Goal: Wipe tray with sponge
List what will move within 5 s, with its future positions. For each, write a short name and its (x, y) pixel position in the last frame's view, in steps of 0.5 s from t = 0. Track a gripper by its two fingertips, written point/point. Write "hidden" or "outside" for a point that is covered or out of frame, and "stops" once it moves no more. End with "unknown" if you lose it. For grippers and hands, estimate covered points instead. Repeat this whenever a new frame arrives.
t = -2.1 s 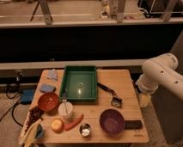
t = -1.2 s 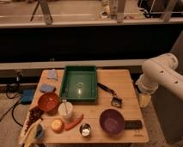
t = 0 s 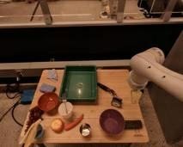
robot's right gripper: (132, 103)/(126, 82) (125, 100)/(118, 80) (120, 98)/(113, 78) (112, 97)/(104, 77) (104, 96)/(96, 77) (99, 94)/(90, 75) (96, 93)/(88, 75) (91, 90)/(85, 77) (89, 91)/(82, 76) (86, 90)/(79, 77) (83, 90)/(78, 80)

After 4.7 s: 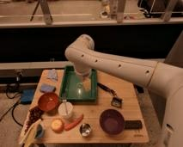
robot's right gripper: (86, 91)/(78, 76) (82, 88)/(79, 82) (80, 90)/(74, 80) (75, 93)/(66, 77) (61, 91)/(51, 76) (54, 89)/(47, 75) (47, 90)/(45, 75) (45, 91)/(46, 76) (43, 91)/(47, 76) (46, 93)/(50, 78) (47, 94)/(51, 79)

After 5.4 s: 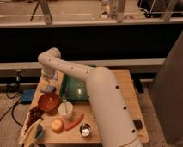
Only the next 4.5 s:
blue sponge: (47, 88) (48, 88) (49, 88) (50, 88) (51, 88) (51, 88) (51, 87) (50, 85) (48, 83) (50, 78)
robot's right gripper: (42, 91)/(48, 77) (36, 89)/(44, 76) (36, 92)/(45, 79) (39, 95)/(48, 82) (41, 95)/(48, 85) (43, 89)/(45, 87) (50, 87)/(51, 85) (51, 83)/(53, 81) (45, 83)/(46, 81) (46, 78)/(47, 76)

